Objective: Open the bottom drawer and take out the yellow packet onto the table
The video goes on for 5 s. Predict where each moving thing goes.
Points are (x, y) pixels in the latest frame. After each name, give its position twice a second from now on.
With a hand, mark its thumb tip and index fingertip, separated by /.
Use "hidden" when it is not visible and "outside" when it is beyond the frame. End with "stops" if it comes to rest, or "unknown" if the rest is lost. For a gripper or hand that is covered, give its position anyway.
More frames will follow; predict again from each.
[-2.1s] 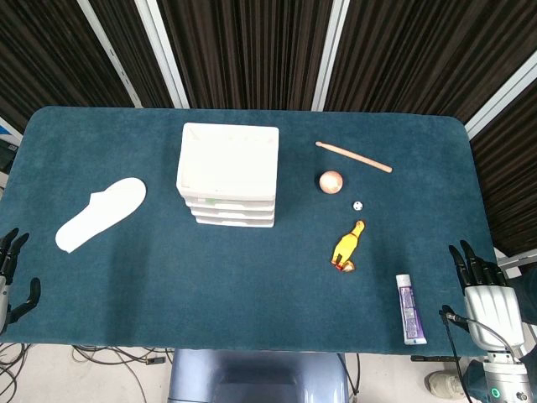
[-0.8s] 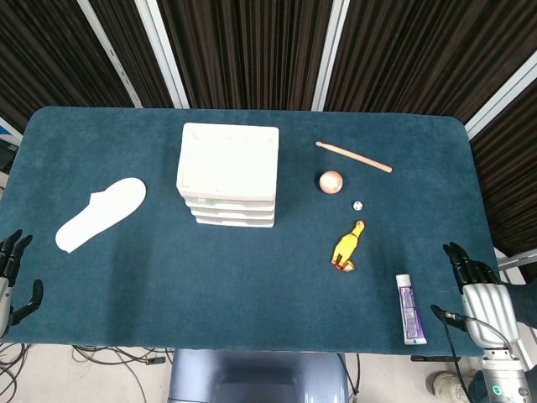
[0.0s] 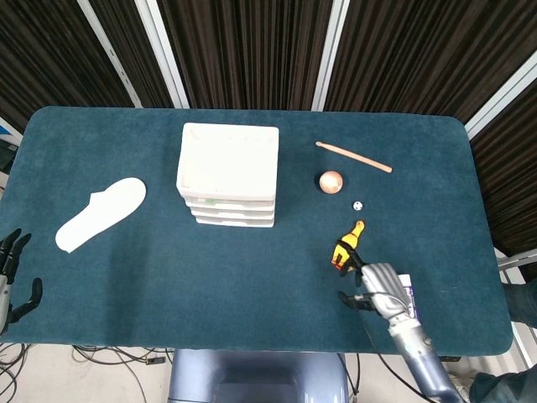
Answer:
clear plastic drawer: (232, 193) (232, 193) (232, 193) (232, 193) (232, 193) (232, 193) (232, 193) (232, 193) (230, 194) (227, 198) (224, 208)
right robot hand: (339, 293)/(339, 242) (288, 273)/(289, 227) (258, 264)/(261, 224) (242, 258)/(243, 222) (230, 253)/(232, 217) (224, 250)/(224, 214) (221, 251)/(220, 216) (220, 248)/(220, 214) (216, 249)/(217, 214) (215, 254)/(213, 220) (214, 264)/(209, 231)

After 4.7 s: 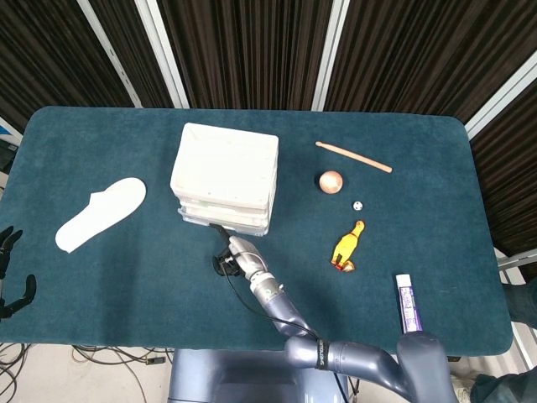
clear plastic drawer: (226, 201) (224, 213) (223, 219) (222, 220) (222, 220) (222, 220) (222, 220) (222, 221) (221, 225) (220, 232) (220, 234)
yellow packet: hidden (229, 216) (228, 219) (228, 220) (228, 220) (228, 220) (228, 220) (228, 221) (226, 225) (225, 231) (225, 233)
right robot hand: (214, 258)/(211, 224) (213, 269)/(208, 236) (214, 281)/(207, 247) (218, 287)/(208, 250) (226, 284)/(214, 245) (230, 276)/(218, 238) (230, 272)/(218, 237) (231, 271)/(219, 240) (231, 276)/(218, 247) (232, 283)/(219, 254) (230, 285)/(216, 252)

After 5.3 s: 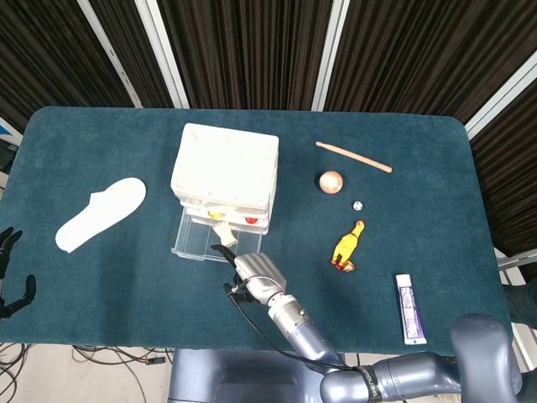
right robot hand: (227, 285)/(212, 247) (229, 265)/(202, 228) (223, 252)/(193, 219) (222, 220)/(191, 227) (217, 213)/(196, 230) (215, 217)/(199, 235) (212, 219)/(201, 238) (212, 219)/(203, 237) (211, 220)/(206, 236) stops

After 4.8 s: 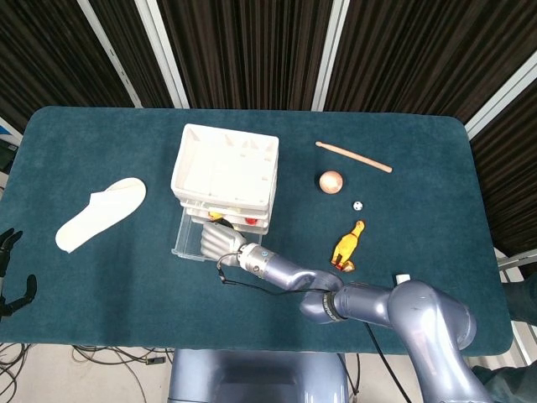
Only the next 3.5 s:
right robot hand: (212, 222)/(208, 235) (208, 219)/(203, 233) (220, 214)/(212, 228) (277, 213)/(267, 230) (300, 222)/(290, 237) (300, 227)/(278, 235) (321, 245)/(308, 209) (395, 265)/(396, 206)

